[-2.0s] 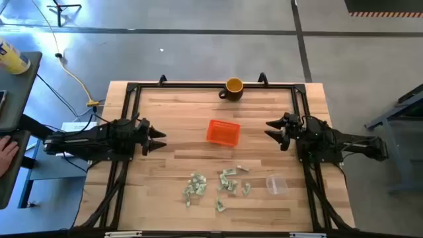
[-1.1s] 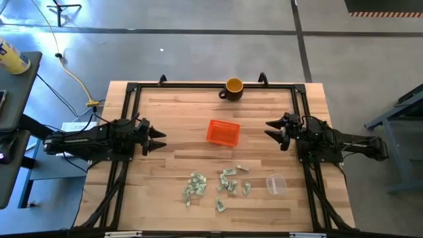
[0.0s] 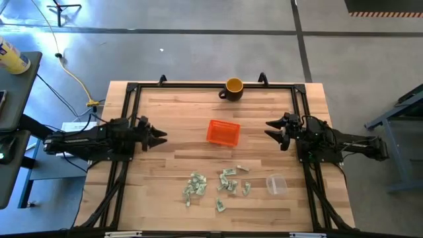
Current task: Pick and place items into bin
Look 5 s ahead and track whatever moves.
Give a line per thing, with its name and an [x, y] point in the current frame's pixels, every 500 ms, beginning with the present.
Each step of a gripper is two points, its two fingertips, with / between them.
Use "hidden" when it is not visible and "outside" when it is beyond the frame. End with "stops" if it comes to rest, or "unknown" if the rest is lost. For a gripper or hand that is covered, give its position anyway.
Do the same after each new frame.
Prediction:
crumpled dollar bill: [243, 169] [243, 169] [243, 169] [243, 169] [243, 169] hidden hidden hidden hidden [228, 134] [228, 134]
robot's left gripper: [168, 135]/[168, 140] [167, 127]/[168, 128] [167, 126]/[168, 128] [167, 127]/[168, 129] [166, 130]/[168, 132] [166, 130]/[168, 133] [166, 130]/[168, 133] [164, 126]/[168, 128] [174, 145]/[172, 152] [189, 169]/[187, 181] [195, 170]/[191, 182]
robot's right gripper: [265, 131]/[266, 123] [272, 112]/[273, 109] [267, 119]/[265, 119] [260, 168]/[262, 159] [248, 174]/[249, 164] [242, 168]/[243, 162] [237, 142]/[237, 142] [222, 130]/[225, 123] [246, 146]/[247, 135] [253, 152]/[255, 142] [258, 150]/[261, 139]

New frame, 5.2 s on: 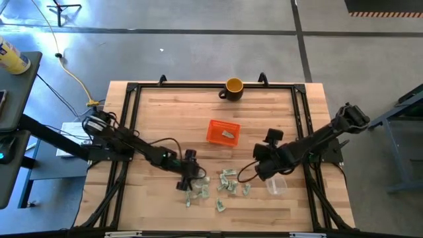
clear plastic cup: [276, 184] [276, 184] [276, 184] [276, 184] hidden hidden hidden hidden [274, 147] [268, 138] [268, 138]
crumpled dollar bill: [199, 177] hidden hidden [228, 135] stops
robot's left gripper: [201, 168]/[198, 178] [196, 163]/[196, 164] [221, 125]/[221, 129] [205, 141]/[205, 152] [193, 159]/[194, 169] [192, 160]/[193, 170] [192, 156]/[193, 166] [195, 153]/[195, 163] [192, 150]/[193, 160] [191, 153]/[192, 163] [190, 160]/[191, 169]
robot's right gripper: [260, 151]/[263, 141] [265, 153]/[268, 143] [260, 146]/[264, 136] [253, 167]/[252, 156] [254, 193]/[246, 185] [251, 185]/[245, 177] [271, 185]/[267, 175] [297, 195]/[296, 184] [283, 164]/[287, 154] [265, 153]/[273, 148] [252, 190]/[248, 180]

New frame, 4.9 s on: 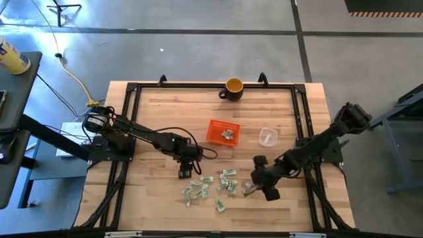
crumpled dollar bill: [247, 189] [247, 189] [247, 189] [243, 186] hidden hidden [234, 162] [234, 162] [234, 162] [233, 157] [229, 145]
robot's left gripper: [191, 158]/[191, 168] [188, 162]/[188, 172] [187, 162]/[187, 172] [186, 159]/[184, 169] [180, 157]/[177, 167] [178, 158]/[178, 168] [189, 160]/[188, 170] [183, 178]/[180, 188] [183, 179]/[180, 190] [183, 179]/[180, 189] [181, 176]/[179, 186]
robot's right gripper: [256, 190]/[252, 179] [248, 190]/[243, 181] [254, 184]/[253, 183] [243, 190]/[247, 178] [241, 188]/[244, 181] [235, 157]/[235, 156] [225, 130]/[225, 128] [227, 142]/[228, 126] [239, 168]/[236, 156] [236, 165]/[236, 157] [240, 163]/[240, 163]

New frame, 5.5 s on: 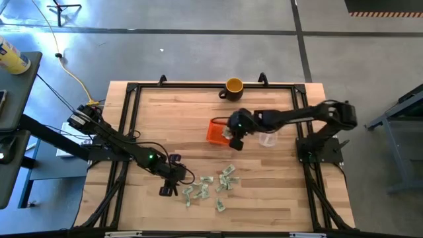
crumpled dollar bill: [233, 180] [233, 180] [233, 180] [233, 180] [233, 180] [233, 180] hidden hidden hidden hidden [228, 132]
crumpled dollar bill: [188, 190] [188, 190] [189, 190] [192, 190] hidden [223, 139] stops
robot's left gripper: [181, 176]/[179, 186] [186, 183]/[182, 194] [189, 187]/[189, 197] [185, 190]/[185, 191] [209, 143]/[209, 144] [219, 126]/[219, 131] [197, 140]/[198, 151] [181, 160]/[183, 170] [177, 164]/[178, 175] [185, 170]/[184, 181] [198, 174]/[196, 187]
robot's right gripper: [228, 133]/[229, 132] [233, 136]/[235, 123] [243, 134]/[247, 122] [244, 135]/[248, 123] [246, 132]/[251, 122] [247, 135]/[253, 125] [245, 169]/[240, 158] [234, 185]/[233, 173] [236, 177]/[237, 175] [231, 137]/[231, 136] [234, 135]/[234, 125]

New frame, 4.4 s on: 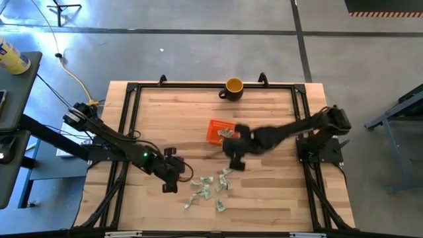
crumpled dollar bill: [229, 170] [229, 170] [229, 170] [229, 170] [229, 170] [229, 170] hidden hidden [225, 138] stops
crumpled dollar bill: [196, 184] [196, 184] [198, 184] hidden hidden [220, 129] stops
robot's left gripper: [182, 167]/[181, 178] [195, 172]/[194, 184] [196, 178]/[195, 187] [201, 163]/[201, 164] [220, 127]/[219, 132] [199, 144]/[199, 154] [184, 165]/[185, 174] [185, 165]/[186, 174] [202, 165]/[201, 173] [206, 165]/[202, 177] [208, 171]/[205, 178]
robot's right gripper: [230, 147]/[230, 146] [233, 134]/[233, 126] [239, 127]/[239, 114] [264, 115]/[269, 104] [264, 126]/[270, 115] [245, 172]/[241, 160] [230, 176]/[227, 166] [232, 164]/[232, 163] [227, 134]/[227, 134] [231, 141]/[231, 128] [247, 146]/[249, 132]

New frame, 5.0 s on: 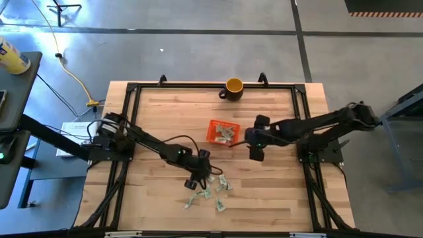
crumpled dollar bill: [209, 178] hidden hidden [216, 136] stops
crumpled dollar bill: [228, 186] [228, 186] [228, 186] [228, 186] hidden hidden hidden hidden [225, 135] stops
robot's left gripper: [208, 171]/[205, 178] [216, 153]/[216, 154] [219, 128]/[218, 134] [199, 147]/[198, 156] [183, 161]/[183, 170] [182, 162]/[182, 170] [185, 163]/[185, 171] [200, 165]/[200, 174] [220, 172]/[218, 183] [224, 178]/[217, 186] [225, 175]/[223, 178]
robot's right gripper: [247, 146]/[249, 132] [251, 142]/[255, 128] [251, 145]/[255, 131] [239, 177]/[238, 163] [226, 194]/[232, 181] [229, 180]/[232, 174] [239, 145]/[239, 144] [225, 133]/[227, 127] [238, 141]/[239, 128] [247, 153]/[250, 141] [246, 152]/[250, 140]

